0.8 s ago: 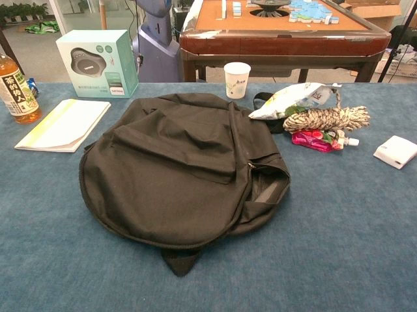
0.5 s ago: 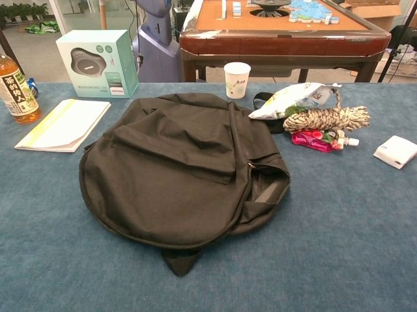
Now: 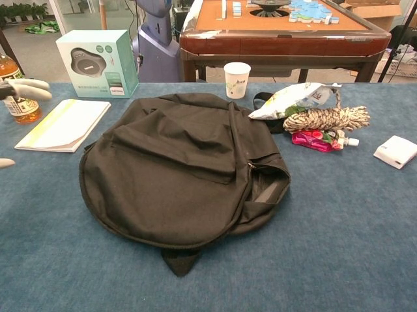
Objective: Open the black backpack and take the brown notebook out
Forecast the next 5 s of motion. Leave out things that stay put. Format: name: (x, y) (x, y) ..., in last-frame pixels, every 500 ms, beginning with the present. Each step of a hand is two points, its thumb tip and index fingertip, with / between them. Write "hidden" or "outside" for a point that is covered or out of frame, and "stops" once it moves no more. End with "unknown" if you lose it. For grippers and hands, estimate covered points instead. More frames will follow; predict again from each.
black backpack: (184, 171) (184, 171) (185, 171) (187, 169) (188, 168) (190, 161) (193, 149) (194, 141) (194, 138) (193, 137) (191, 137)
left robot hand: (14, 162)/(51, 97) (86, 181)/(132, 123) (107, 188)/(150, 143) (126, 187)/(144, 167) (142, 163)/(146, 154) (154, 120)/(152, 113) (161, 75)/(156, 67) (165, 62)/(160, 55) (163, 60)/(157, 53) (159, 60)/(153, 54) (155, 61)/(149, 56)
right robot hand: outside outside outside outside outside outside outside (298, 194)/(252, 157) (239, 206)/(203, 165) (225, 217)/(191, 173) (221, 222)/(189, 180)

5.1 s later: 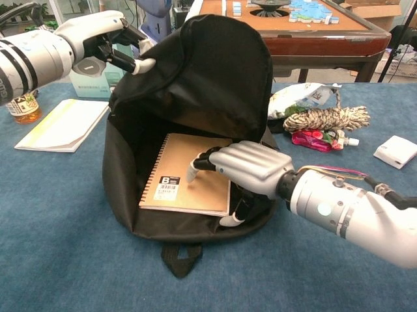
black backpack: (191, 136) (189, 133) (186, 130) (186, 129) (183, 129) (182, 135) (181, 153) (180, 163) stops
brown spiral notebook: (191, 175) (190, 173) (186, 161) (186, 155) (189, 149) (206, 131) (259, 96) (313, 75) (322, 126) (309, 146) (266, 157)
left robot hand: (154, 62)/(148, 56) (148, 60)/(142, 54) (146, 60)/(139, 54) (146, 58)/(139, 53) (141, 58)/(135, 52) (134, 63)/(135, 48) (126, 74)/(134, 38) (108, 86)/(122, 36) (66, 81)/(78, 28) (49, 86)/(61, 35) (36, 81)/(46, 30)
right robot hand: (220, 223)/(189, 181) (218, 219)/(190, 179) (210, 197)/(188, 173) (208, 175)/(199, 172) (211, 148)/(202, 144) (232, 109)/(223, 104) (309, 42)/(299, 39) outside (360, 55)/(341, 51) (321, 83)/(309, 79) (301, 56)/(284, 27)

